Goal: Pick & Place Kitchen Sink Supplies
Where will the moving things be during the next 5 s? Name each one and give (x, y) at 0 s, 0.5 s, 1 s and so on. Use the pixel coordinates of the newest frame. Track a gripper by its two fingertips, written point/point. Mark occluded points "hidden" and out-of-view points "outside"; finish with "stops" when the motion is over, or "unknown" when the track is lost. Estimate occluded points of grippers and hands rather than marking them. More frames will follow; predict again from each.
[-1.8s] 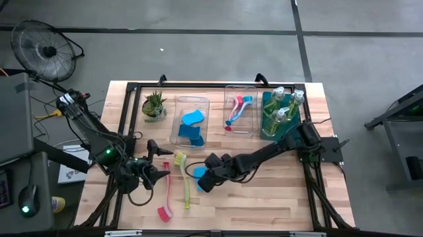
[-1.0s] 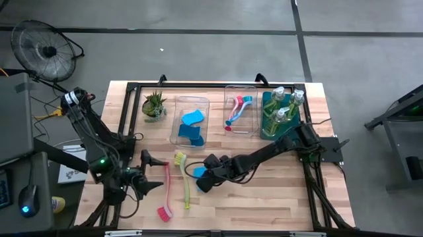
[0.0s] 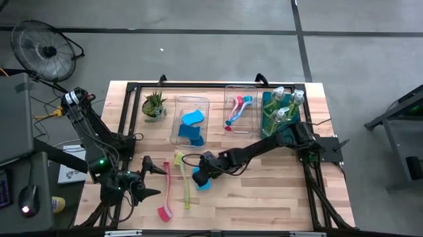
blue sponge: (202, 178) (197, 183) (196, 184) (196, 184) (198, 183) (197, 180) (196, 176) (193, 167) (189, 144) (191, 129) (191, 127)
robot's right gripper: (198, 178)/(207, 172) (199, 180)/(205, 176) (202, 180)/(204, 178) (203, 181)/(203, 181) (202, 178)/(202, 178) (203, 180)/(203, 180) (201, 177)/(201, 177) (198, 164)/(198, 164) (193, 139)/(193, 139) (196, 119)/(196, 119) (195, 122)/(195, 122)

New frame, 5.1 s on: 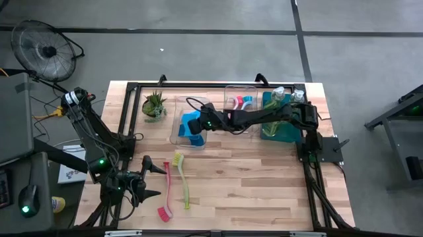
robot's left gripper: (167, 174)/(161, 193) (167, 174)/(161, 192) (167, 175)/(161, 193) (167, 176)/(160, 194) (167, 175)/(161, 193) (167, 175)/(161, 193) (167, 174)/(161, 193) (167, 177)/(160, 195) (171, 181)/(158, 194) (173, 189)/(158, 192) (175, 191)/(160, 193)
robot's right gripper: (195, 122)/(195, 122) (194, 124)/(194, 124) (191, 126)/(194, 125) (189, 129)/(194, 126) (189, 126)/(195, 123) (187, 125)/(192, 121) (185, 138)/(189, 132) (189, 160)/(192, 153) (201, 184)/(204, 176) (218, 206)/(221, 197) (226, 218)/(228, 208)

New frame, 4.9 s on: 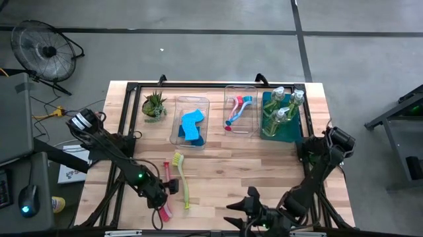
pink dish brush: (167, 196) (167, 196) (166, 196) (165, 196) (168, 198) (180, 204) (196, 209) (211, 214) (212, 213) stops
robot's left gripper: (175, 191)/(160, 193) (172, 193)/(160, 194) (168, 193)/(163, 193) (168, 193)/(166, 193) (169, 195)/(168, 195) (181, 201)/(180, 202) (204, 209)/(203, 210) (215, 209)/(214, 211) (218, 206)/(217, 208) stops
robot's right gripper: (225, 218)/(228, 208) (226, 219)/(228, 209) (226, 219)/(228, 209) (226, 219)/(228, 209) (226, 219)/(228, 209) (226, 219)/(228, 209) (223, 212)/(226, 202) (219, 207)/(224, 198) (209, 195)/(214, 186) (205, 193)/(210, 185) (206, 193)/(208, 189)

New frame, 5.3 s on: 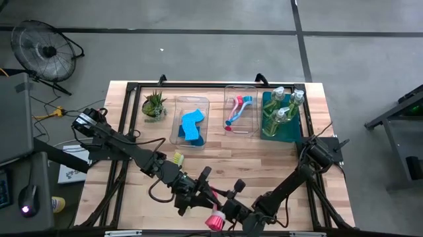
pink dish brush: (215, 211) (218, 188) (221, 165) (216, 136) (213, 106) (231, 98) (247, 106) (249, 113) (242, 114) (237, 112) (236, 111)
robot's left gripper: (219, 205)/(216, 209) (201, 193)/(198, 196) (170, 189)/(168, 192) (163, 193)/(161, 196) (157, 199)/(154, 202) stops
robot's right gripper: (207, 191)/(209, 188) (213, 185)/(216, 182) (217, 164)/(221, 161) (216, 126)/(220, 124) (207, 123)/(210, 122) (235, 114)/(238, 113) (249, 129)/(252, 129) (250, 135)/(253, 135) (245, 130)/(249, 131) (240, 126)/(244, 126) (238, 120)/(243, 120)

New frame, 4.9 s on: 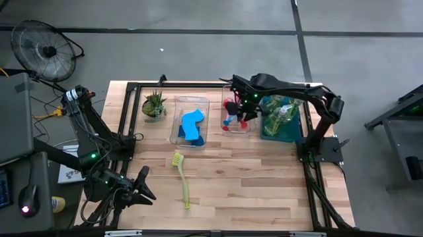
robot's left gripper: (156, 200)/(153, 204) (156, 200)/(153, 204) (156, 200)/(153, 204) (156, 200)/(153, 204) (156, 199)/(154, 203) (157, 198)/(154, 203) (157, 198)/(154, 202) (157, 198)/(154, 202) (157, 196)/(155, 200) (158, 194)/(155, 198) (170, 190)/(167, 192)
robot's right gripper: (238, 122)/(244, 122) (241, 111)/(247, 111) (239, 111)/(244, 109) (242, 123)/(243, 122) (247, 129)/(247, 129) (250, 126)/(250, 126) (246, 120)/(246, 120) (243, 124)/(243, 124) (220, 147)/(220, 147) (215, 157)/(215, 157) (222, 166)/(222, 166)

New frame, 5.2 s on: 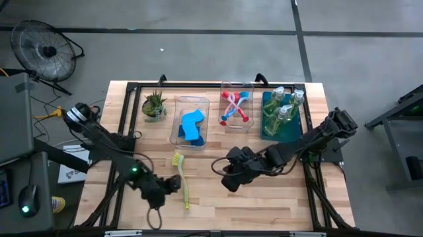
green dish brush: (182, 178) (182, 178) (182, 178) (182, 178) (182, 179) (199, 172) (214, 166) (217, 162) (220, 158) (220, 155) (220, 154)
robot's left gripper: (176, 191)/(171, 193) (187, 185)/(178, 185) (187, 173)/(178, 173) (183, 170)/(179, 170) (183, 171)/(181, 172) (201, 165)/(199, 165) (216, 161)/(214, 160) (220, 153)/(219, 153) (223, 149)/(221, 148) stops
robot's right gripper: (224, 169)/(224, 169) (233, 177)/(233, 177) (238, 185)/(238, 185) (243, 192)/(243, 192) (243, 193)/(243, 193) (239, 189)/(239, 189) (233, 184)/(235, 181) (222, 178)/(227, 168) (218, 173)/(223, 164) (219, 172)/(223, 166) (220, 170)/(222, 166)

